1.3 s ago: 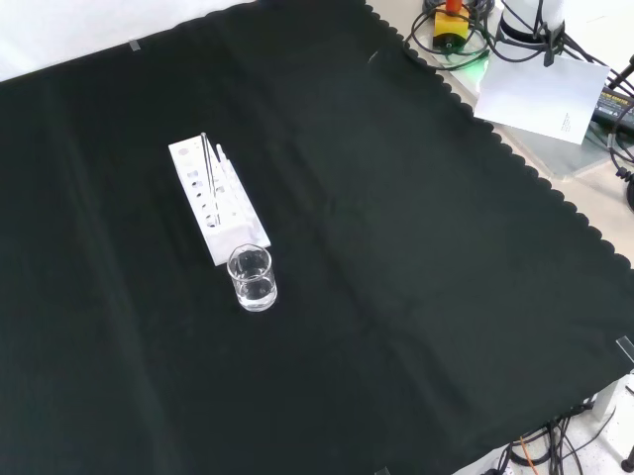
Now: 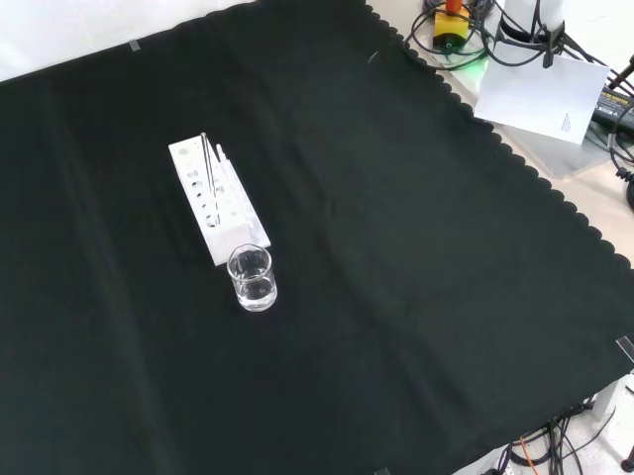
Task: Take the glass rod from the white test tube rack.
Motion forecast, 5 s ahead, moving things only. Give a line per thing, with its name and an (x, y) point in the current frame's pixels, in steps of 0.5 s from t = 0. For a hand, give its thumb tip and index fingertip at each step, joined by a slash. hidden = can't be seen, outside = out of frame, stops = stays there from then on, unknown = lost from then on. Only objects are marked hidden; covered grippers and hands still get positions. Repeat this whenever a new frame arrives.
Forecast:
white and black robot hand: outside outside (244, 43)/(154, 18) (240, 70)/(150, 52) (234, 111)/(146, 103) (229, 131)/(149, 128) (227, 136)/(164, 135) (224, 141)/(179, 140) (220, 144)/(187, 143) (219, 145)/(187, 146) (216, 147)/(185, 149)

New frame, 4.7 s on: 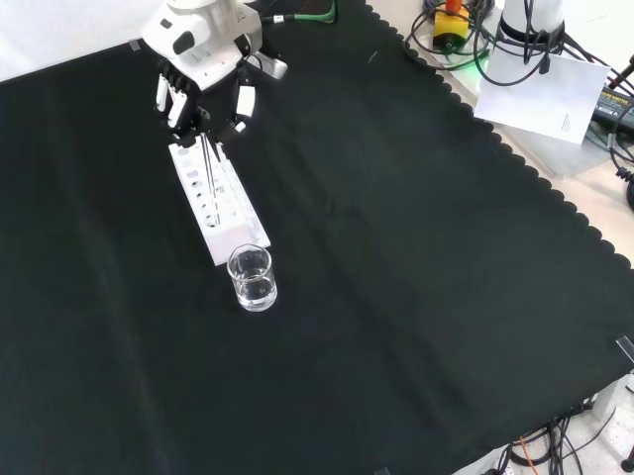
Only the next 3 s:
clear glass rod: (211, 184) (211, 184) (208, 185) (210, 183) (208, 171) (209, 154) (215, 143)
white and black robot hand: (218, 144)/(186, 145) (215, 148)/(184, 151) (207, 150)/(192, 153) (210, 151)/(197, 156) (211, 136)/(199, 138) (213, 111)/(201, 114) (219, 95)/(207, 97)

